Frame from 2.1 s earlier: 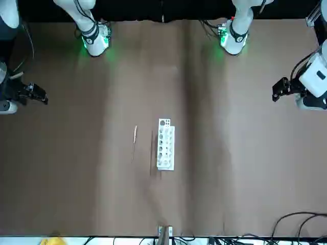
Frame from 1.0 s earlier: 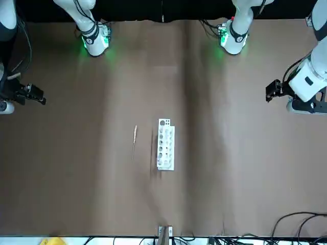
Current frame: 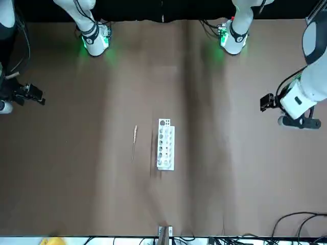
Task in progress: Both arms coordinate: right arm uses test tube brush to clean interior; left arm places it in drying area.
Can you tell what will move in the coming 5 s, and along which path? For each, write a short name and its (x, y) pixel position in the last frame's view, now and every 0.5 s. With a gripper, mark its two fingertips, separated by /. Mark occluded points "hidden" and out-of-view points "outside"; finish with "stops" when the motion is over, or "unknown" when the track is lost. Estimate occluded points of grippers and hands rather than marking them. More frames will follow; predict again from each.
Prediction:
left gripper: (44, 105)/(22, 105) (52, 111)/(32, 113) (55, 115)/(36, 116) (73, 120)/(55, 123) (86, 123)/(69, 126) (91, 123)/(74, 126) (99, 125)/(82, 129) (107, 130)/(90, 133) (108, 132)/(91, 135) (108, 134)/(91, 136) (107, 134)/(90, 137)
right gripper: (262, 111)/(282, 112) (261, 115)/(280, 116) (261, 118)/(280, 119) (259, 123)/(278, 124) (258, 125)/(276, 126) (258, 125)/(276, 126) (257, 126)/(276, 127) (257, 128)/(275, 129) (257, 129)/(275, 131) stops

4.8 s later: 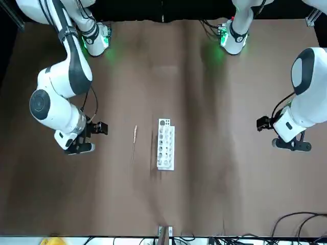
thin test tube brush: (134, 143) (134, 143) (134, 143) (134, 143) (134, 143) (134, 143) (134, 143) (134, 143) (132, 143) (127, 142) (123, 142)
left gripper: (107, 134)/(90, 137) (106, 135)/(89, 137) (109, 138)/(93, 140) (125, 149)/(110, 150) (135, 158)/(123, 158) (137, 160)/(128, 160) (138, 157)/(130, 157) (136, 156)/(132, 156) (133, 155)/(131, 155) (130, 152)/(128, 153) (127, 150)/(126, 151)

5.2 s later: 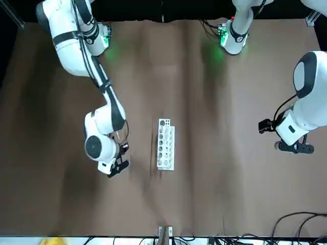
thin test tube brush: (121, 141) (118, 144) (123, 148) (129, 151) (138, 149) (145, 145) (151, 141) (155, 140) stops
left gripper: (126, 150)/(125, 150) (125, 150)/(124, 151) (129, 150)/(128, 152) (133, 151)/(132, 153) (139, 148)/(139, 150) (145, 144)/(145, 146) (152, 140)/(152, 142) (156, 139)/(156, 141) stops

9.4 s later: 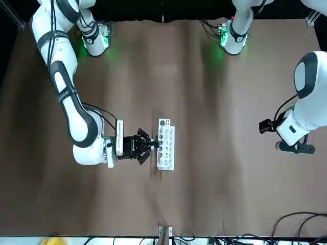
thin test tube brush: (159, 144) (160, 144) (161, 144) (161, 145) (160, 146) (159, 146) (158, 144) (155, 143) (149, 145) (137, 151) (122, 152)
left gripper: (159, 143)/(159, 145) (160, 144)/(160, 146) (162, 144)/(162, 146) (162, 145)/(162, 147) (160, 147)/(160, 149) (160, 147)/(160, 149) (158, 144)/(158, 146) (156, 142)/(156, 144) (149, 144)/(149, 146) (138, 150)/(138, 152) (125, 156)/(125, 158)
right gripper: (261, 133)/(278, 134) (261, 133)/(278, 134) (261, 133)/(278, 134) (261, 133)/(278, 134) (264, 134)/(282, 135) (267, 141)/(283, 142) stops

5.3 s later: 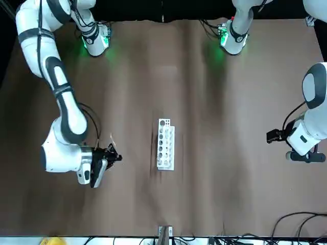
thin test tube brush: (115, 145) (127, 145) (130, 148) (131, 150) (131, 150) stops
left gripper: (122, 157)/(121, 159) (130, 160)/(128, 162) (131, 162)/(130, 163) (132, 164)/(130, 164) (131, 163)/(129, 164) (132, 165)/(124, 165) (117, 159)/(106, 160) (92, 149)/(78, 151) (73, 138)/(54, 141) (61, 129)/(42, 131) (63, 122)/(43, 123)
right gripper: (268, 143)/(286, 143) (264, 143)/(281, 144) (260, 143)/(277, 145) (256, 143)/(273, 145) (253, 143)/(269, 146) (255, 143)/(271, 146) (264, 134)/(283, 135) (250, 136)/(268, 140) (230, 143)/(242, 155) (217, 148)/(223, 167) (203, 150)/(206, 173)

